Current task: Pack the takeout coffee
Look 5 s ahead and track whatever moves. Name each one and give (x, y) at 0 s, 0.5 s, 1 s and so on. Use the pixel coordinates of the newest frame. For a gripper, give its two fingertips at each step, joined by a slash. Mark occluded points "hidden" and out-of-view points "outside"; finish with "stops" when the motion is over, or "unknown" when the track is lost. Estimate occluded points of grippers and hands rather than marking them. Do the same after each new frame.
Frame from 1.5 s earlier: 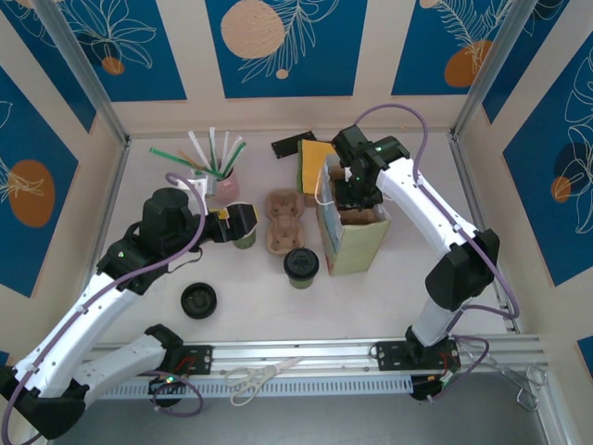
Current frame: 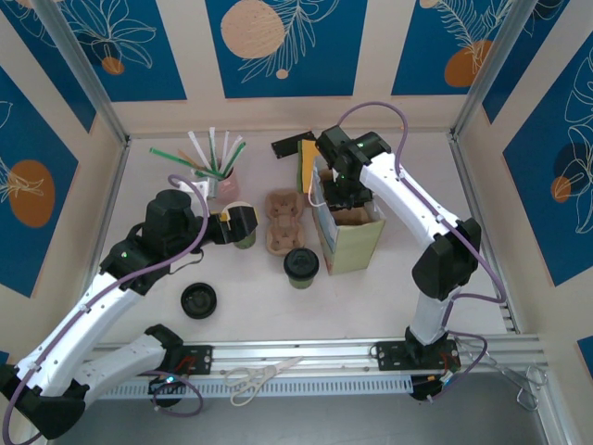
brown pulp cup carrier: (345, 199) (345, 202) (345, 205) (345, 209) (344, 213) (342, 216) hidden hidden hidden hidden hidden
robot's right gripper: (340, 207)/(350, 205) (340, 213)/(350, 212) (340, 221)/(349, 219) (337, 226)/(347, 224) (337, 229)/(346, 228) (336, 231)/(345, 230) (335, 235)/(344, 234) (335, 238)/(344, 237) stops

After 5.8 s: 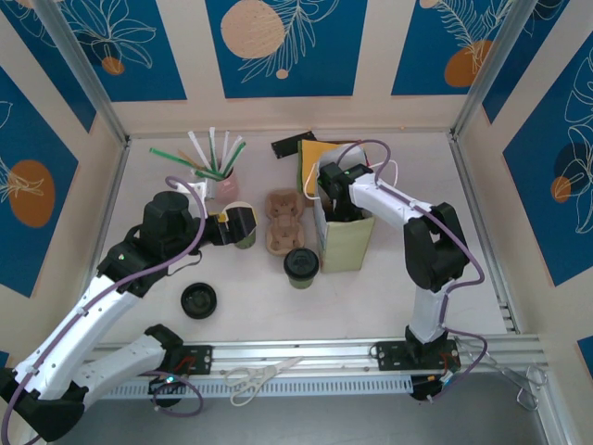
green paper bag: (344, 215) (345, 218) (353, 217) stops
brown pulp cup carrier: (340, 217) hidden (353, 217) (353, 220) stops
robot's left gripper: (226, 217)/(254, 214) (226, 217)/(254, 214) (234, 220)/(262, 217) (238, 217)/(265, 216) (240, 218)/(267, 217) (244, 218)/(270, 217) (249, 217)/(275, 218) (250, 212)/(277, 214) (245, 205)/(274, 207) (250, 203)/(280, 206) (251, 202)/(280, 204)
robot's right gripper: (335, 240)/(353, 239) (332, 225)/(352, 224) (333, 212)/(354, 212) (337, 210)/(358, 210) (340, 203)/(361, 204) (347, 200)/(364, 201) (352, 200)/(369, 200) (352, 200)/(369, 201) (352, 199)/(369, 199) (352, 196)/(370, 197) (354, 194)/(371, 195)

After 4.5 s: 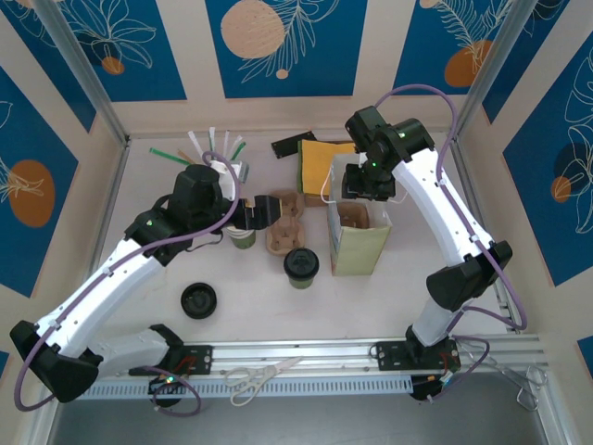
robot's left gripper: (250, 203)/(280, 206) (251, 202)/(280, 204) (253, 202)/(282, 204) (249, 197)/(280, 199) (221, 205)/(255, 202) (192, 241)/(228, 235) (190, 256)/(224, 254) (200, 266)/(231, 265) (209, 268)/(238, 267) (209, 268)/(238, 267) (214, 268)/(242, 268)
robot's right gripper: (353, 196)/(370, 197) (354, 194)/(371, 195) (357, 192)/(374, 193) (354, 178)/(371, 180) (325, 175)/(342, 173) (276, 214)/(293, 208) (275, 249)/(296, 244) (286, 257)/(310, 254) (289, 259)/(314, 256) stops

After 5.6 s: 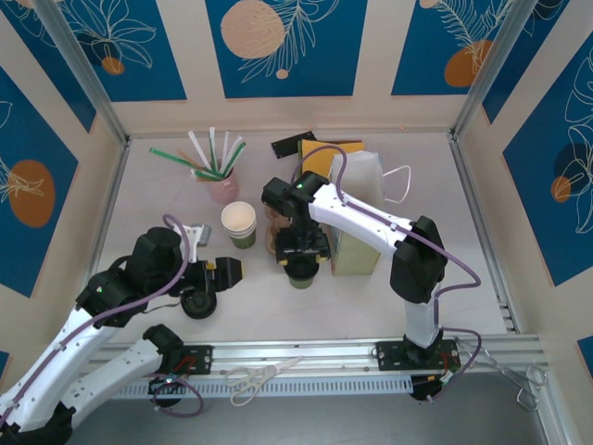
green coffee cup with black lid: (301, 268) (301, 268) (301, 268) (302, 268) (302, 268) (303, 268) (300, 266) (298, 258) (306, 246) (314, 234) (323, 223)
robot's right gripper: (289, 262)/(318, 259) (289, 262)/(317, 259) (290, 263)/(318, 260) (290, 264)/(318, 260) (291, 265)/(319, 261) (293, 264)/(318, 261) (291, 263)/(316, 259) (285, 255)/(311, 251) (283, 235)/(309, 231) (291, 228)/(318, 225) (322, 220)/(349, 221)

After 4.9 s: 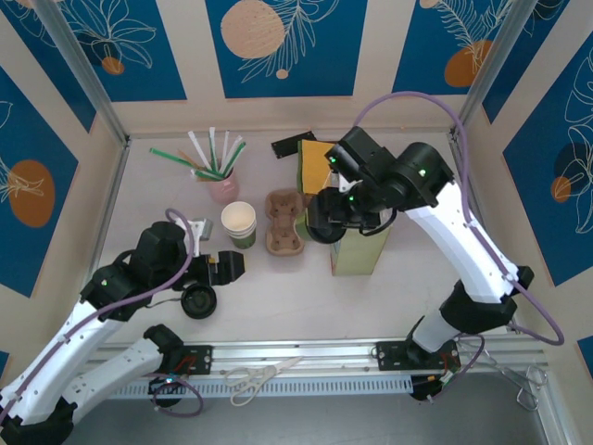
green coffee cup with black lid: (320, 224) (336, 219) (352, 213) (362, 208) (362, 204) (362, 200) (362, 207) (361, 213) (360, 218) (360, 221) (359, 223)
robot's left gripper: (216, 261)/(245, 261) (219, 256)/(247, 256) (220, 254)/(250, 254) (222, 252)/(251, 252) (230, 249)/(258, 249) (232, 246)/(260, 249) stops
robot's right gripper: (317, 220)/(344, 221) (345, 215)/(370, 219) (363, 210)/(388, 215) (372, 202)/(396, 208) (369, 194)/(394, 200) (357, 194)/(382, 198) (354, 202)/(379, 204) (350, 211)/(374, 212) (350, 218)/(374, 218) (346, 222)/(370, 221) (349, 232)/(373, 230)

